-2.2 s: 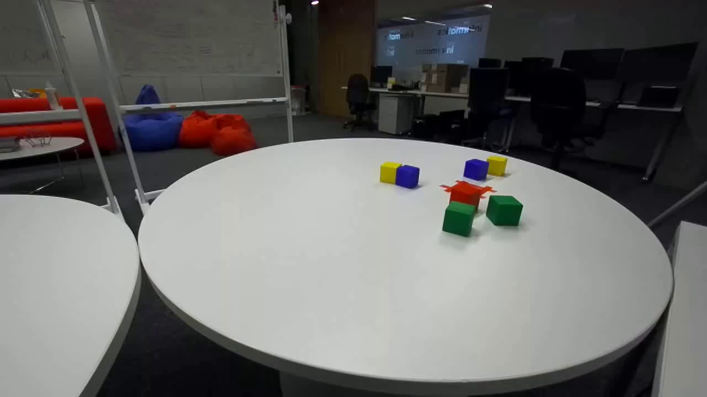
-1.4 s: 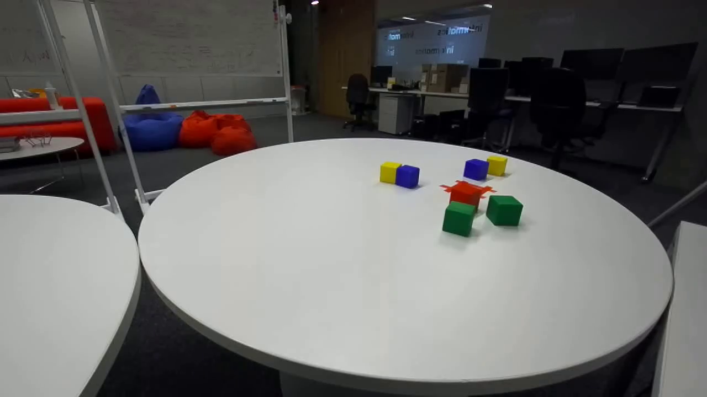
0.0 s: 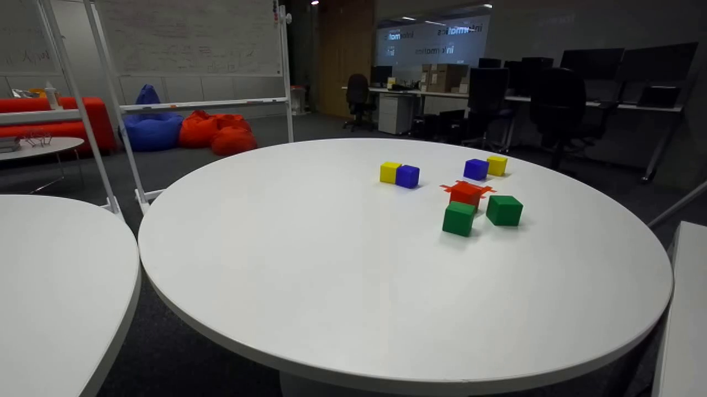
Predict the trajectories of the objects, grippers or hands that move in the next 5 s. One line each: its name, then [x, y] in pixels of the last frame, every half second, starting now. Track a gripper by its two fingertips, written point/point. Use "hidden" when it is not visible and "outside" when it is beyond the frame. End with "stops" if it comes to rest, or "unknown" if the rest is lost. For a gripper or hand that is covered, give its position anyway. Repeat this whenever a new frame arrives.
gripper: outside outside outside outside outside outside outside [548, 2]/[527, 5] [527, 39]/[502, 46] [504, 52]/[477, 59] [496, 60]/[469, 67]

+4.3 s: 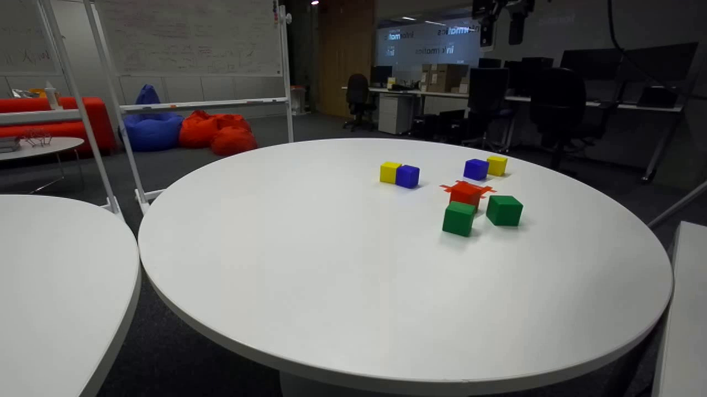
gripper: [514, 45]/[488, 51] [497, 60]/[469, 66] [496, 62]/[469, 68] [490, 86]/[463, 95] [475, 108]/[448, 118] [472, 110]/[445, 120] [463, 109]/[438, 120] [445, 113]/[424, 125] [444, 115]/[423, 128] [440, 115]/[419, 127] [433, 124]/[413, 137]

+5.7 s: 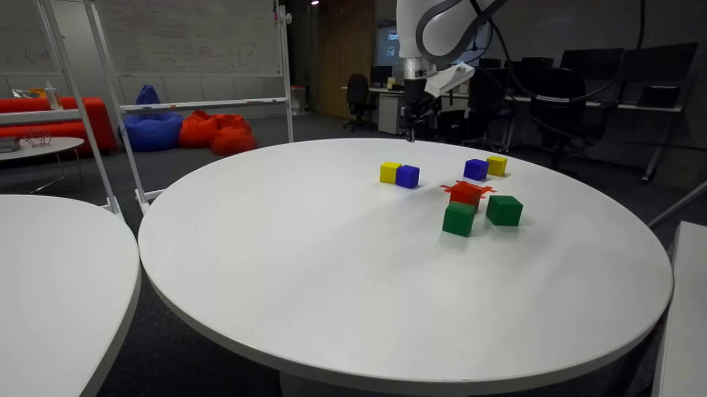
gripper: [432, 129]/[412, 142] [432, 130]/[412, 143] [427, 128]/[407, 141] [417, 125]/[398, 139] [414, 122]/[394, 135] [411, 118]/[391, 131] [410, 120]/[391, 134] [411, 121]/[391, 134] [412, 129]/[393, 143] [411, 137]/[393, 152] [410, 144]/[392, 159]

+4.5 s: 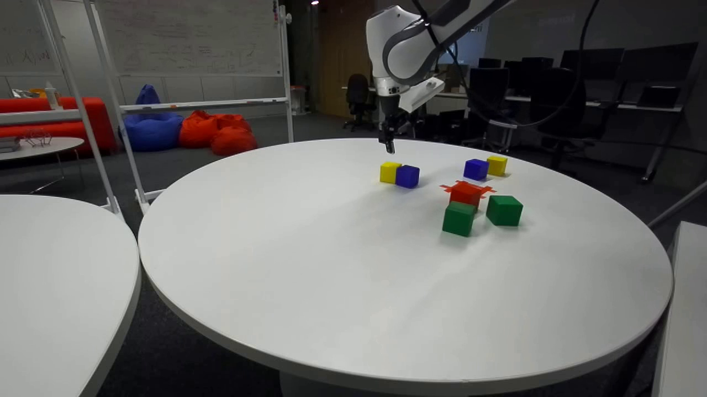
gripper: [411, 138]/[393, 153] [410, 144]/[392, 159] [409, 144]/[392, 159] [408, 146]/[390, 161] [411, 149]/[390, 165] [425, 149]/[403, 165] [442, 163]/[420, 180] [446, 167]/[424, 186] [446, 173]/[425, 192] [449, 177]/[427, 198] [448, 178]/[427, 199]

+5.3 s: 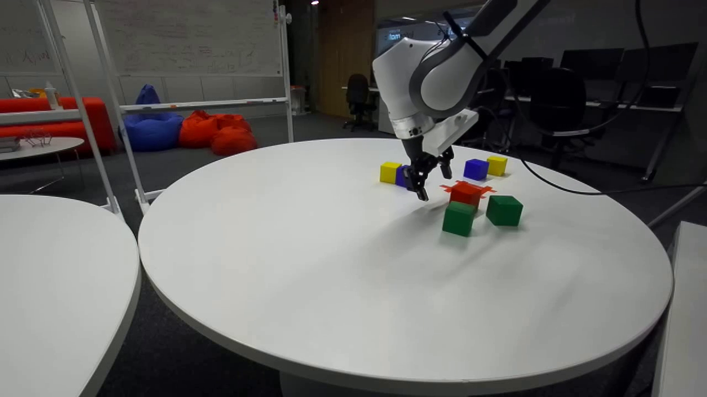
gripper: [447, 178]/[426, 199] [444, 176]/[422, 197] [442, 165]/[420, 186] [443, 164]/[421, 185] [443, 167]/[421, 188] [445, 167]/[422, 188] [451, 167]/[428, 188] [452, 168]/[430, 189] [457, 174]/[435, 195] [467, 178]/[445, 200] [465, 179]/[443, 200]

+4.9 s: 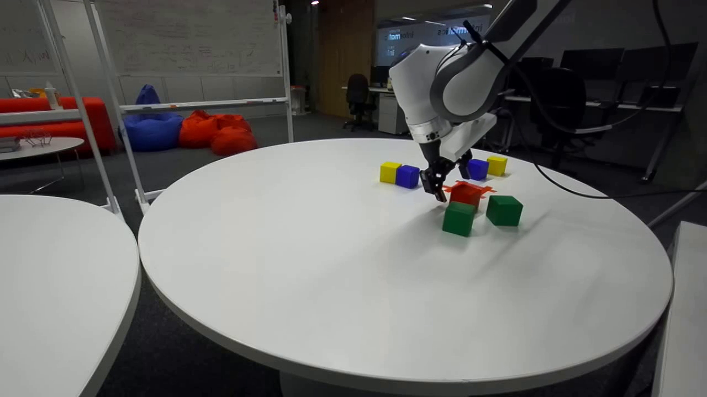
red cube: [465, 197] [465, 197] [466, 197] [467, 197] [469, 197] [475, 196] [484, 194] stops
gripper: [466, 179]/[444, 200] [466, 184]/[444, 206] [475, 185]/[453, 208] [475, 187]/[453, 210] [476, 186]/[454, 209] [483, 182]/[460, 204] [493, 177]/[470, 197] [493, 177]/[470, 197] [490, 178]/[467, 198] stops

